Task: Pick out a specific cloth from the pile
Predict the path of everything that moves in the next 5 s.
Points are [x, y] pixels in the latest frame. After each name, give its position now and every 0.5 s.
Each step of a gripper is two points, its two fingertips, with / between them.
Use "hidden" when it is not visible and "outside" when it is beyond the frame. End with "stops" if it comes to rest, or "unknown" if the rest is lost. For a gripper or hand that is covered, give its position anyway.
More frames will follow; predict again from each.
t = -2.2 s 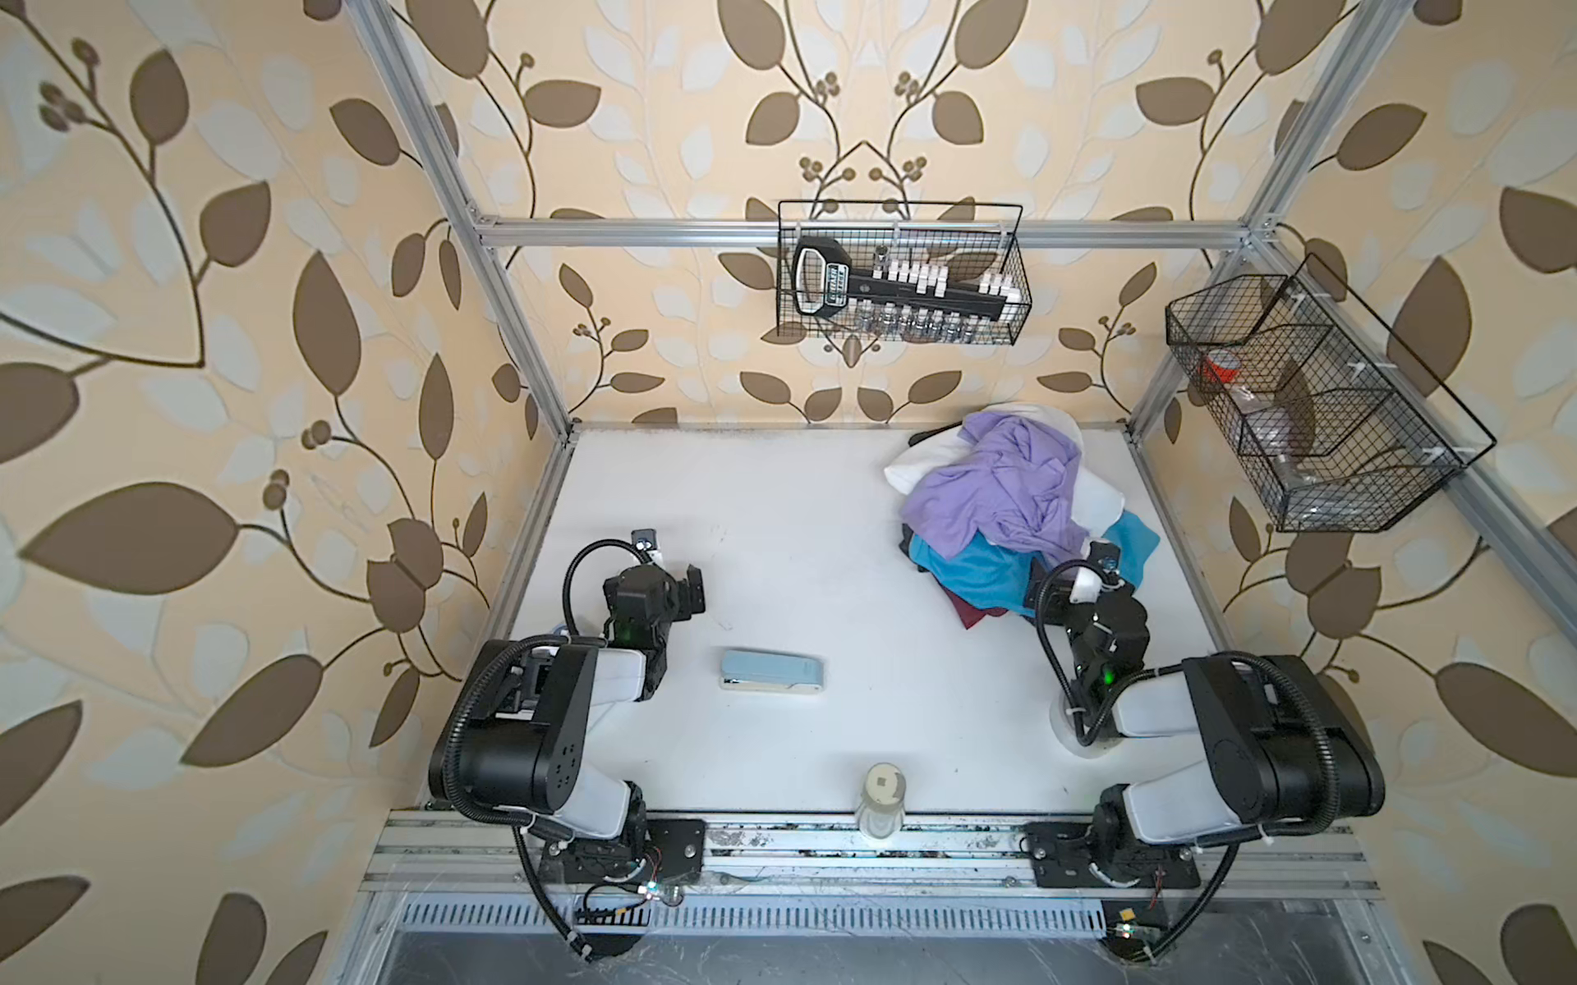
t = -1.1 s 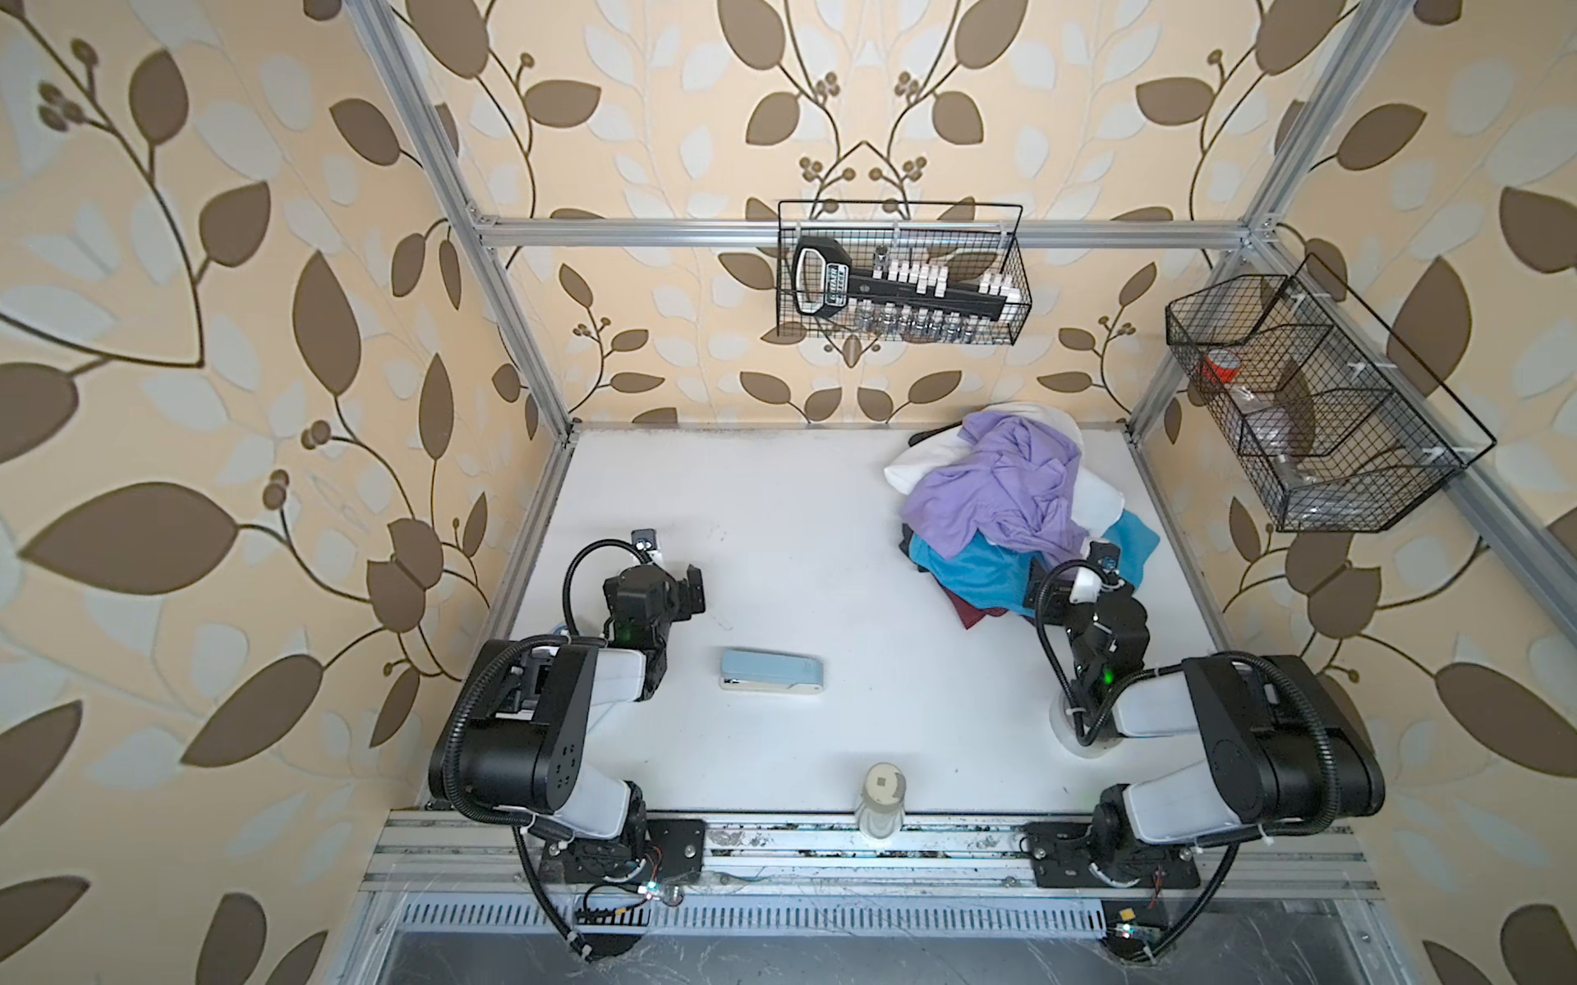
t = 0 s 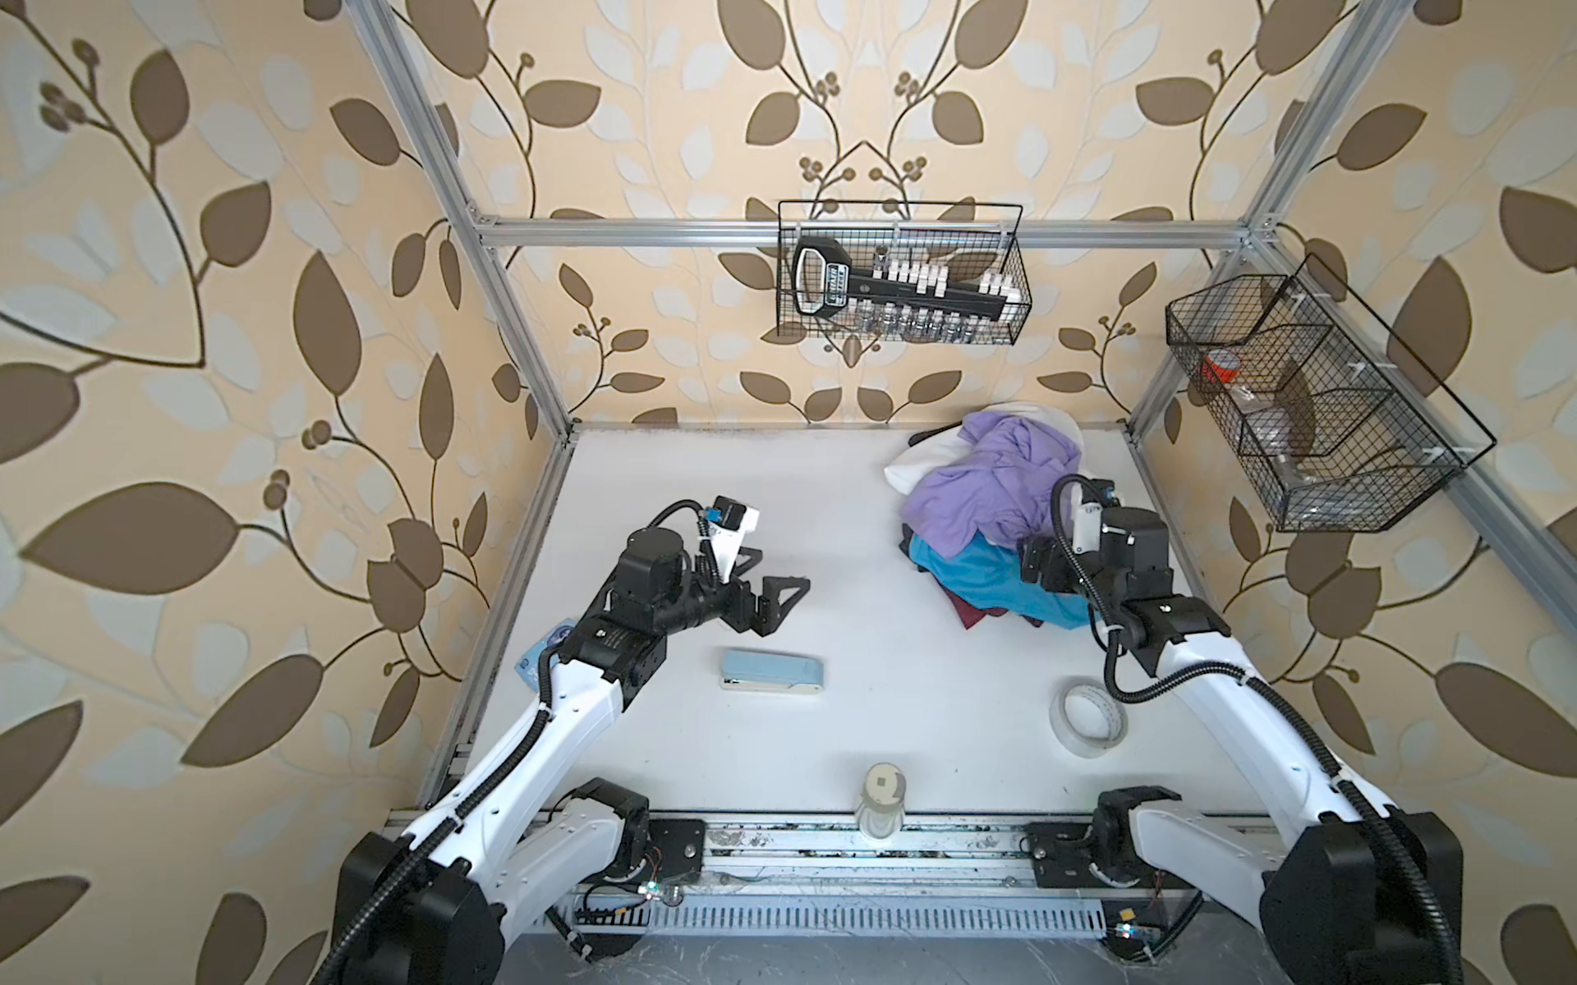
left gripper: [811, 584]/[761, 554] [837, 642]/[802, 597] [840, 655]/[808, 606] stops
right gripper: [1023, 561]/[1050, 542] [997, 595]/[1013, 567] [998, 602]/[1009, 582] [1005, 593]/[1010, 584] [1013, 579]/[1019, 572] [1027, 556]/[1033, 548] [1032, 540]/[1039, 532] [1007, 555]/[1014, 545] [999, 549]/[1007, 539] [998, 543]/[1005, 533] [1012, 536]/[1019, 526]

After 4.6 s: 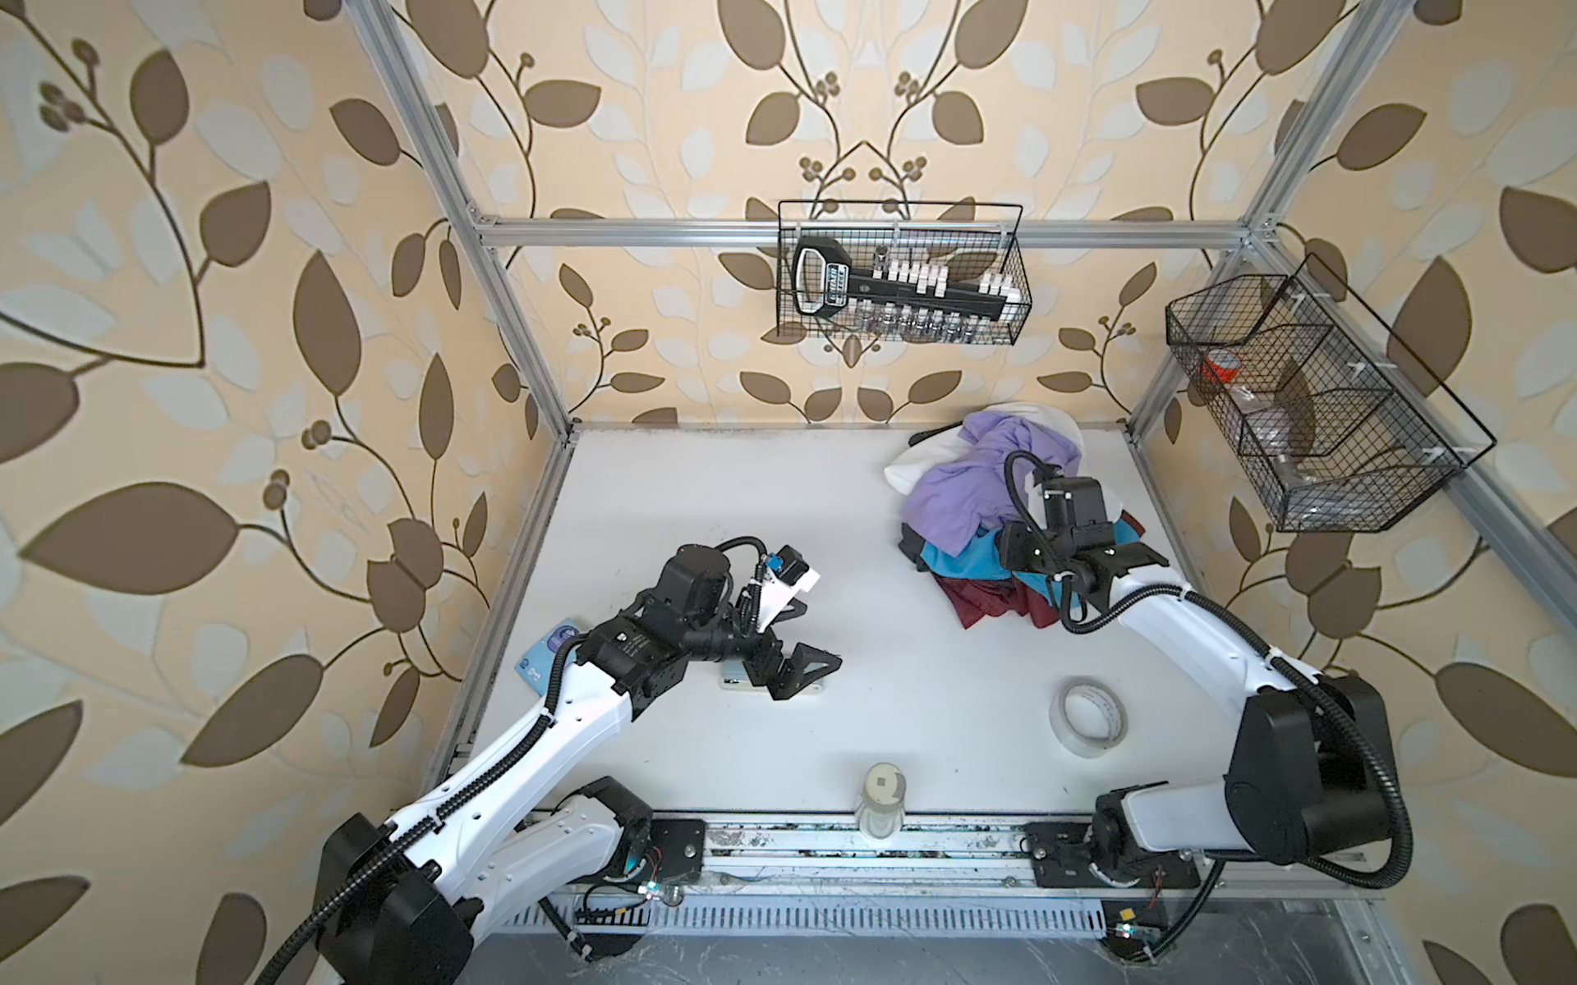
teal cloth: [1020, 549] [1020, 542] [1048, 523] [1076, 504] [1104, 485] [1133, 480] [1075, 447] [914, 421] [758, 430] [757, 477] [761, 505]
right gripper: [998, 542]/[1005, 532] [1015, 534]/[1023, 525] [1069, 480]/[1076, 471] [1122, 426]/[1129, 418] [1175, 372]/[1183, 364] [1234, 289]/[1244, 281] [1134, 228]/[1144, 220] [934, 226]/[943, 217] [784, 259]/[791, 252] [747, 384]/[753, 377] [758, 454]/[766, 445]

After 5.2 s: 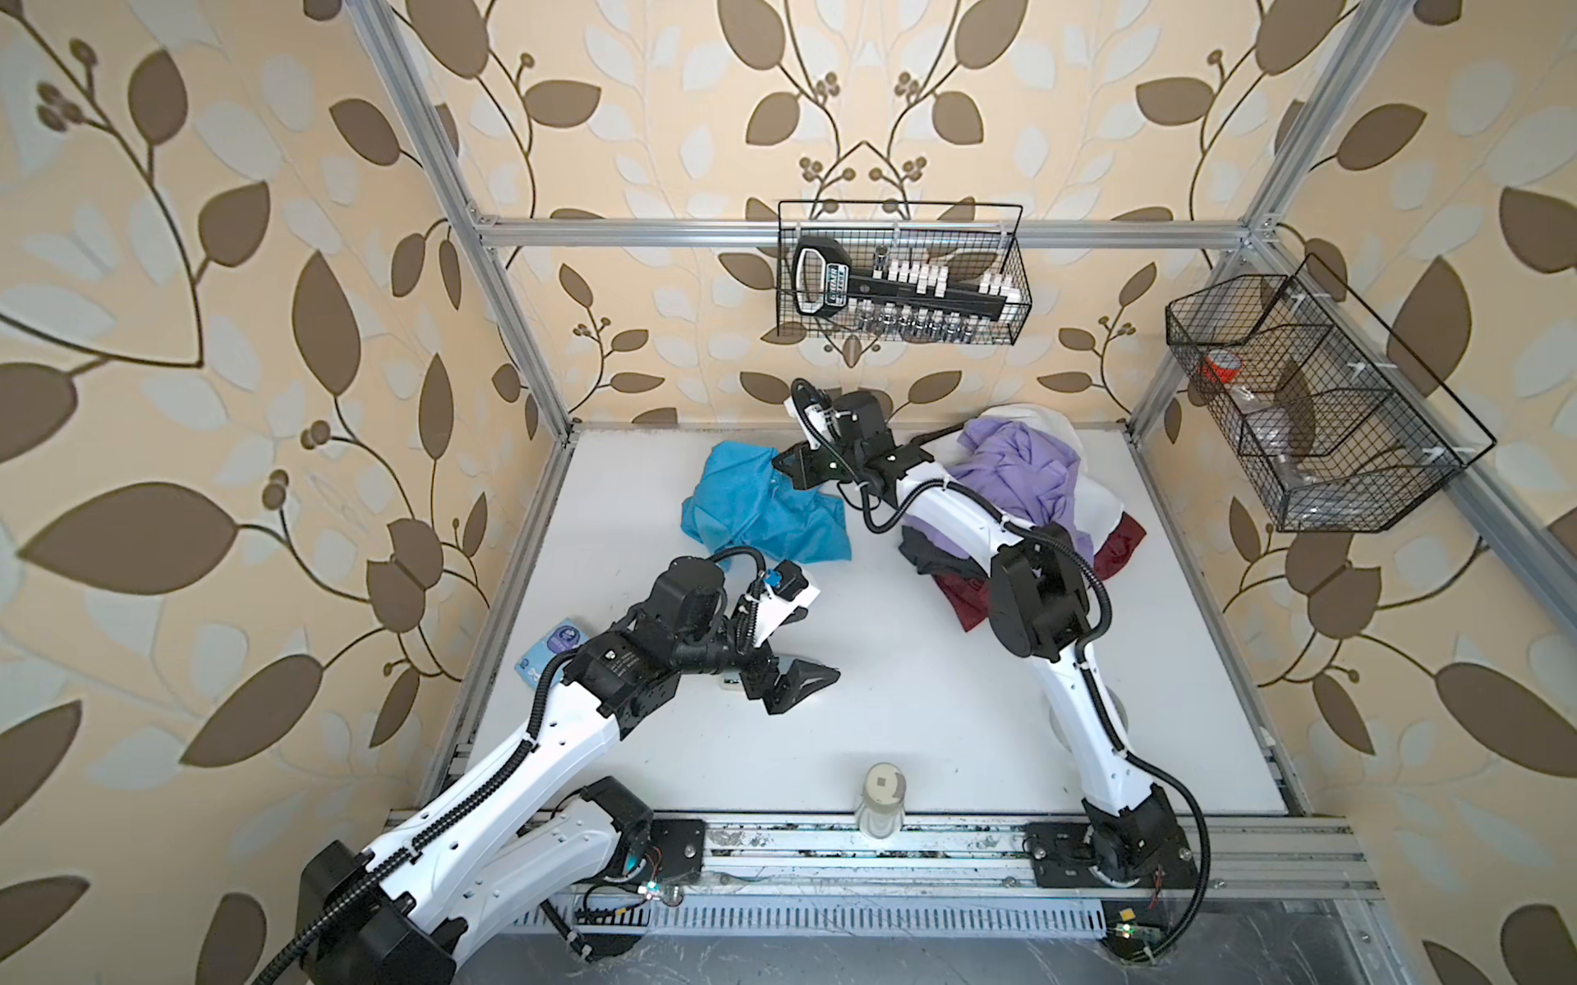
teal cloth: [761, 507] [757, 515] [730, 525] stops
left gripper: [840, 675]/[808, 611] [838, 674]/[808, 611] [838, 673]/[808, 611] [838, 676]/[808, 612] [838, 682]/[805, 619] [836, 680]/[797, 622] [810, 641]/[761, 603] [726, 586]/[647, 569] [716, 583]/[635, 574] [701, 571]/[629, 570] [697, 569]/[628, 570]
right gripper: [771, 463]/[781, 453] [776, 512]/[783, 499] [742, 531]/[749, 519] [730, 536]/[740, 522] [742, 531]/[765, 510] [829, 529]/[857, 506] [1019, 566]/[1056, 547] [1042, 589]/[1106, 592] [1040, 598]/[1104, 600] [1038, 588]/[1102, 594] [1037, 584]/[1101, 591]

